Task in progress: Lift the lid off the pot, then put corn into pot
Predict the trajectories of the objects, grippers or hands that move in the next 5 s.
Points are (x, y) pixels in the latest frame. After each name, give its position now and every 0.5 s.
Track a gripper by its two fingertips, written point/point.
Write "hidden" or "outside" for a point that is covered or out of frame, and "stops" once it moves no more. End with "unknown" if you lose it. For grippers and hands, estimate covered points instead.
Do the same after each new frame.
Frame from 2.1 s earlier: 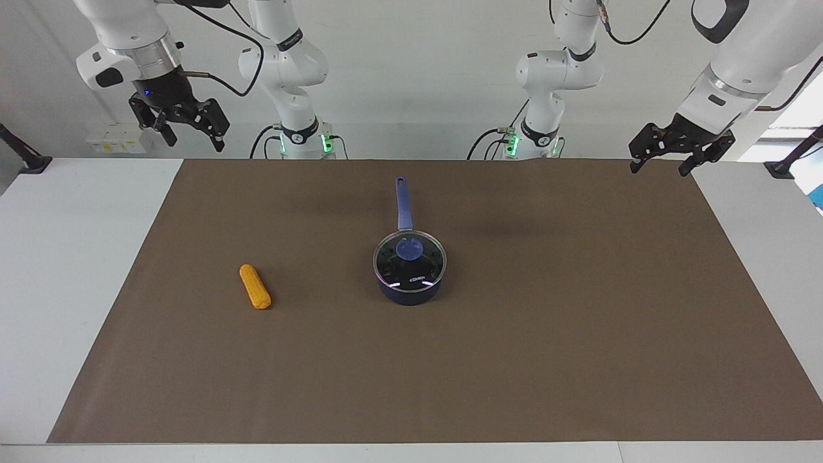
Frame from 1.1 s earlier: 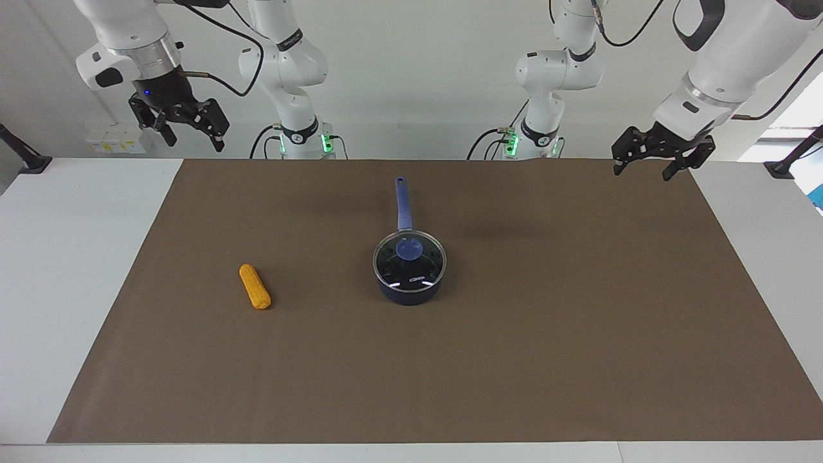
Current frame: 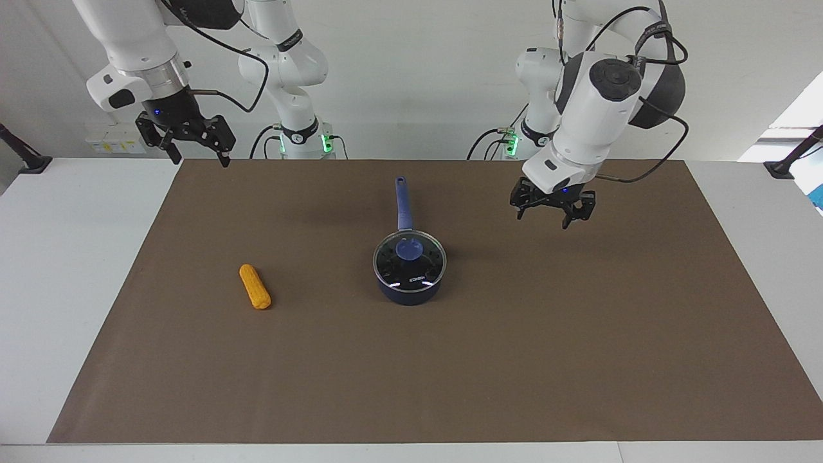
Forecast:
glass lid with blue knob: (410, 260) (410, 260) (410, 260) (410, 260) (410, 260) (409, 260) (408, 258) (425, 254) (473, 261) (518, 270) (535, 262)
yellow corn cob: (255, 287) (255, 287) (255, 287) (255, 287) (255, 287) (255, 287) (254, 288) (253, 278) (279, 256) (345, 253) (402, 254)
robot's left gripper: (523, 217)/(564, 225) (465, 232)/(504, 236) (418, 239)/(456, 240) (395, 253)/(433, 252) (389, 257)/(426, 255) (386, 254)/(423, 252) (397, 257)/(419, 255) (415, 247)/(434, 245) (462, 255)/(481, 254) (514, 272)/(532, 273) (530, 262)/(547, 263)
robot's right gripper: (179, 160)/(224, 163) (182, 208)/(229, 204) (198, 266)/(242, 255) (223, 292)/(260, 271) (234, 298)/(265, 276) (239, 299)/(268, 278) (248, 294)/(260, 287) (241, 284)/(254, 278) (269, 258)/(284, 252) (345, 252)/(360, 249) (398, 255)/(412, 253)

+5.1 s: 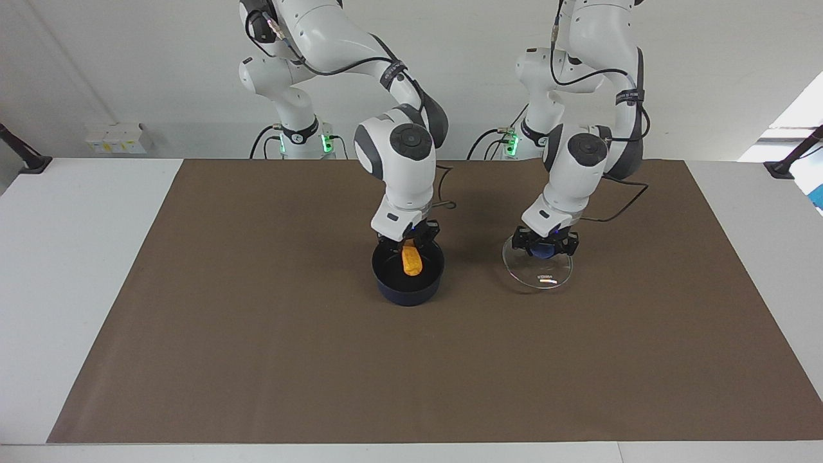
robot's left gripper: (529, 258)/(546, 260) (525, 246)/(540, 248) (519, 245)/(546, 248) (521, 248)/(556, 252) (567, 260)/(606, 261) (604, 251)/(644, 252) (624, 222)/(666, 224) (633, 198)/(678, 199) (637, 182)/(683, 184) (640, 181)/(686, 182) (639, 172)/(686, 173)
robot's right gripper: (400, 255)/(413, 253) (398, 262)/(411, 259) (398, 266)/(411, 263) (398, 269)/(419, 264) (379, 271)/(415, 264) (309, 223)/(353, 220) (234, 163)/(279, 163) (184, 149)/(228, 152) (168, 141)/(214, 147) (161, 126)/(209, 131) (162, 126)/(210, 131)

